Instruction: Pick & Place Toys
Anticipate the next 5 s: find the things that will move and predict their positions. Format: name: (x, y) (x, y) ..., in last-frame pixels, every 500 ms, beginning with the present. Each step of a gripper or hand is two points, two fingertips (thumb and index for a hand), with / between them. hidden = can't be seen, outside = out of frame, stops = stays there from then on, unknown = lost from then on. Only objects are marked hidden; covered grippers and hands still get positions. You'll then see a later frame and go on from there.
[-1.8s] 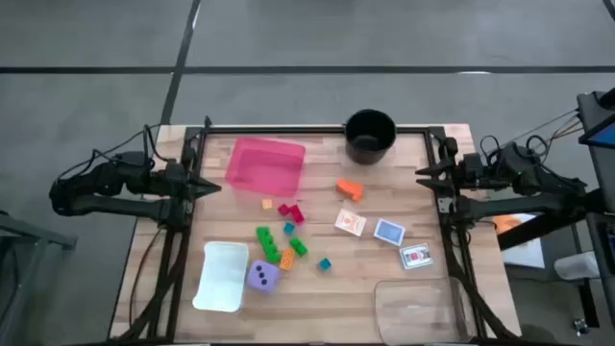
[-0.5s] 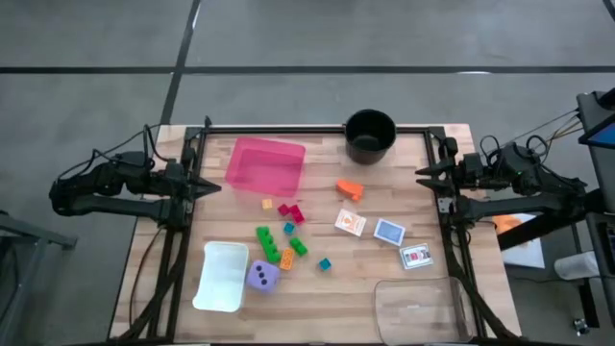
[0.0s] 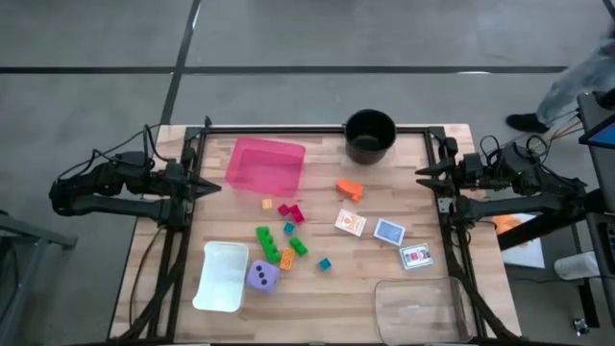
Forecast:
passer-by's hand: outside (447, 37)/(452, 42) (308, 26)/(313, 31) (187, 15)/(192, 20) outside outside outside outside outside outside outside

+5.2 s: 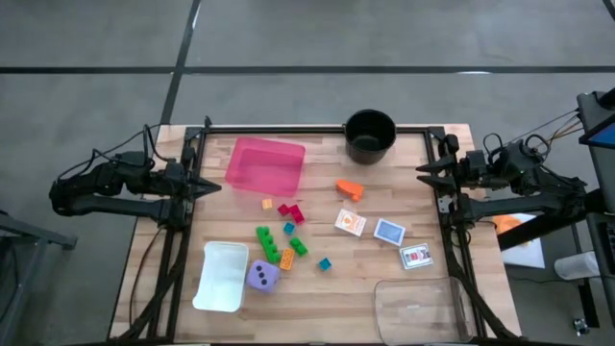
orange toy building block: (350, 189) (350, 189) (350, 189) (350, 189) (350, 189) (350, 189) (350, 189) (347, 192) (345, 193) (342, 191) (330, 194)
robot's left gripper: (222, 187)/(222, 188) (222, 187)/(222, 187) (226, 180)/(226, 180) (243, 176)/(244, 192) (260, 179)/(262, 197) (263, 183)/(266, 201) stops
robot's right gripper: (417, 177)/(416, 171) (417, 177)/(416, 171) (414, 176)/(413, 170) (377, 176)/(382, 162) (360, 187)/(366, 167) (355, 194)/(359, 175) (353, 196)/(357, 179) (352, 198)/(355, 182) (351, 199)/(354, 185) (348, 195)/(349, 189) (336, 199)/(337, 193)

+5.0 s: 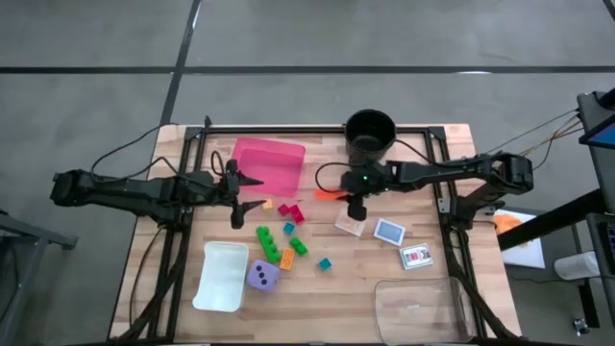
orange toy building block: (330, 194) (307, 187) (295, 184) (282, 177) (283, 176) (284, 174) stops
robot's left gripper: (264, 183)/(266, 201) (266, 182)/(268, 200) (246, 176)/(249, 194) (243, 175)/(246, 192) (243, 175)/(247, 192) (243, 174)/(247, 192) (243, 174)/(247, 192) (244, 176)/(248, 193) (245, 176)/(249, 193) (259, 181)/(262, 198) (277, 186)/(280, 203)
robot's right gripper: (336, 199)/(337, 193) (314, 192)/(314, 186) (303, 191)/(304, 184) (287, 181)/(287, 175) (286, 179)/(287, 171) (285, 181)/(288, 169) (279, 180)/(280, 166) (318, 181)/(318, 165) (356, 184)/(358, 169) (371, 183)/(373, 168) (375, 181)/(378, 166)

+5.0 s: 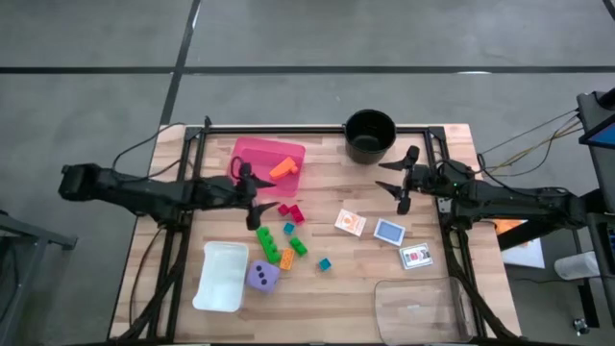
robot's left gripper: (277, 186)/(280, 203) (289, 195)/(289, 212) (295, 206)/(292, 222) (297, 206)/(292, 223) (297, 206)/(293, 222) (297, 206)/(293, 222) (300, 206)/(294, 222) (299, 205)/(292, 220) (299, 207)/(291, 221) (299, 211)/(295, 217) (303, 209)/(300, 216)
robot's right gripper: (375, 181)/(378, 166) (372, 183)/(374, 169) (367, 187)/(369, 172) (364, 175)/(368, 161) (358, 184)/(361, 170) (376, 206)/(371, 190) (389, 203)/(386, 187) (384, 205)/(381, 189) stops

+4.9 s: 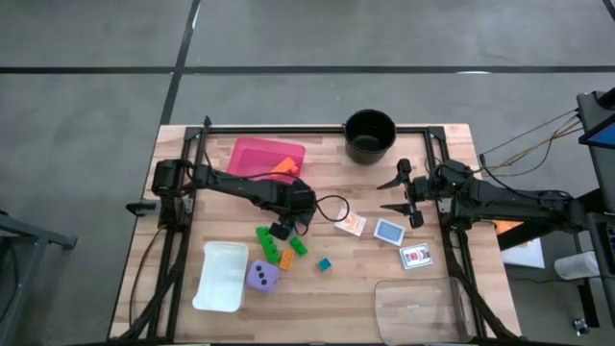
red toy building block: hidden (321, 212) (299, 184) (285, 174) (272, 165) (266, 161) stops
robot's left gripper: (300, 210)/(297, 217) (321, 208)/(319, 217) (297, 179)/(298, 188) (270, 159)/(274, 166) (263, 157)/(268, 165) (260, 151)/(271, 165) (278, 153)/(284, 172) (280, 166)/(284, 185) stops
robot's right gripper: (381, 206)/(377, 190) (380, 206)/(377, 190) (377, 205)/(374, 189) (374, 204)/(371, 188) (370, 206)/(367, 191) (368, 208)/(364, 193) (363, 210)/(360, 196) (352, 217)/(347, 204) (325, 233)/(319, 221) (313, 238)/(308, 227) (320, 240)/(312, 228)

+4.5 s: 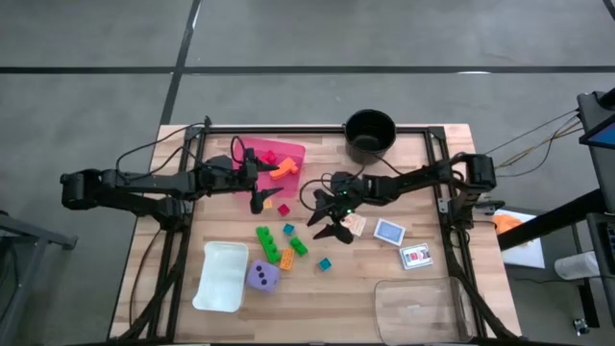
robot's left gripper: (280, 169)/(284, 189) (280, 170)/(283, 189) (276, 162)/(282, 181) (276, 162)/(282, 181) (273, 163)/(280, 181) (262, 156)/(272, 173) stops
robot's right gripper: (313, 238)/(308, 227) (320, 240)/(312, 228) (327, 239)/(317, 225) (328, 238)/(318, 224) (328, 238)/(318, 224) (327, 236)/(318, 222) (327, 238)/(314, 215) (326, 237)/(312, 212) stops

